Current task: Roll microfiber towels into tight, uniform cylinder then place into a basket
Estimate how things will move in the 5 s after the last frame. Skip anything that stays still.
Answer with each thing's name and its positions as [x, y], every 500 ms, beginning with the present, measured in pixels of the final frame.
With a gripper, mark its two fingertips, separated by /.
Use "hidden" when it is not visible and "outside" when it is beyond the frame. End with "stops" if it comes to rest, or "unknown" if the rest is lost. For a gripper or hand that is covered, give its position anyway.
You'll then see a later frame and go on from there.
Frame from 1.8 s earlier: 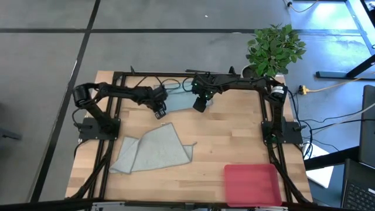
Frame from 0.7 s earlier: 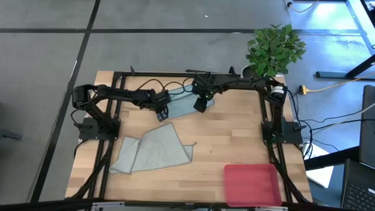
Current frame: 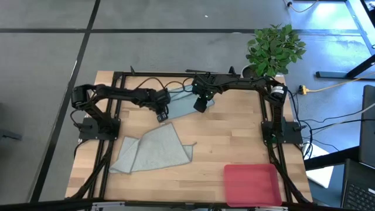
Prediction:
robot's left gripper: [163, 107]/[164, 109] [166, 114]/[166, 116] [167, 105]/[168, 107] [165, 98]/[166, 100] [163, 90]/[164, 92] [163, 96]/[164, 98] [157, 105]/[158, 107] [158, 114]/[159, 116] [164, 117]/[165, 119] [170, 118]/[170, 121] [162, 114]/[163, 116]
robot's right gripper: [199, 103]/[201, 99] [199, 103]/[201, 99] [198, 102]/[200, 99] [198, 102]/[200, 98] [198, 102]/[200, 98] [197, 102]/[199, 98] [195, 105]/[197, 102] [195, 104]/[198, 100] [193, 110]/[196, 106] [192, 120]/[194, 115] [190, 123]/[192, 119]

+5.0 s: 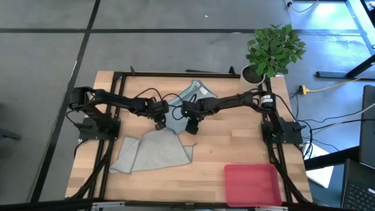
robot's left gripper: [162, 114]/[163, 116] [164, 119]/[164, 122] [167, 127]/[168, 129] [167, 122]/[168, 125] [160, 119]/[160, 121] [154, 121]/[154, 124] stops
robot's right gripper: [190, 123]/[192, 119] [193, 121]/[195, 116] [195, 116]/[197, 112] [196, 116]/[198, 111] [194, 130]/[194, 125] [194, 134]/[193, 129] [193, 138]/[192, 133] [192, 139]/[190, 133] [191, 136]/[190, 132] [190, 124]/[190, 124] [191, 105]/[191, 105]

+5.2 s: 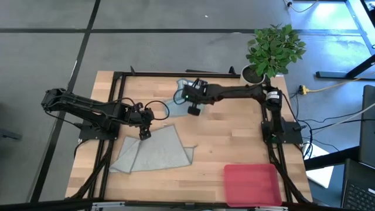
light blue microfiber towel: [186, 99] [189, 94] [191, 92] [191, 91] [190, 91] [190, 93] [186, 99] [184, 104] [181, 107] [179, 110] [179, 110]
robot's left gripper: [151, 122]/[152, 124] [151, 122]/[152, 124] [152, 122]/[152, 124] [152, 122]/[152, 124] [152, 122]/[152, 124] [152, 122]/[152, 124] [152, 122]/[152, 124] [152, 122]/[153, 124] [159, 122]/[160, 125] [164, 122]/[164, 124] [169, 121]/[169, 124]
robot's right gripper: [193, 97]/[193, 97] [197, 82]/[197, 82] [201, 77]/[201, 77] [202, 78]/[204, 74] [197, 96]/[201, 92] [198, 102]/[201, 98] [196, 114]/[198, 110] [190, 122]/[192, 117] [194, 117]/[195, 111] [200, 115]/[201, 109] [199, 116]/[200, 110]

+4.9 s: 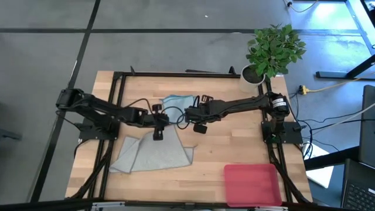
robot's right gripper: [199, 116]/[201, 110] [199, 116]/[200, 110] [198, 117]/[199, 111] [196, 119]/[198, 111] [190, 123]/[190, 115] [193, 123]/[193, 116] [194, 125]/[194, 117] [195, 123]/[195, 120] [196, 124]/[196, 124] [194, 125]/[194, 124] [195, 117]/[195, 117]

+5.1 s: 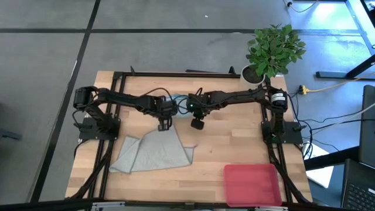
light blue microfiber towel: [180, 106] [181, 104] [180, 110] [179, 115] [179, 119] [178, 119] [178, 120] [178, 122] stops
robot's left gripper: [168, 115]/[168, 115] [169, 114]/[169, 114] [166, 127]/[166, 127] [168, 124]/[168, 124] [166, 135]/[166, 135] [167, 133]/[167, 133] [167, 134]/[167, 134] [166, 137]/[166, 137] [166, 140]/[166, 140] stops
robot's right gripper: [195, 115]/[195, 115] [196, 111]/[196, 111] [197, 126]/[197, 126] [197, 121]/[197, 121] [197, 132]/[197, 132] [195, 123]/[195, 123] [193, 118]/[193, 118] [195, 129]/[195, 129] [190, 124]/[190, 124] [188, 120]/[188, 120] [187, 117]/[188, 117]

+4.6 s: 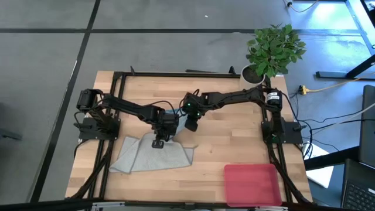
light blue microfiber towel: [176, 123] [176, 122] [176, 122] [176, 120] [177, 119] [178, 118] stops
robot's left gripper: [165, 141]/[165, 141] [165, 141]/[165, 141] [165, 140]/[165, 140] [165, 136]/[165, 136] [166, 127]/[166, 127] [163, 123]/[163, 123] stops
robot's right gripper: [188, 119]/[188, 118] [187, 116]/[187, 116] [186, 117]/[186, 117] [188, 118]/[188, 118] [190, 120]/[190, 120] [190, 120]/[190, 120] [189, 121]/[190, 120] [188, 119]/[190, 116] [192, 115]/[194, 110] [200, 114]/[202, 109] [196, 123]/[196, 118]

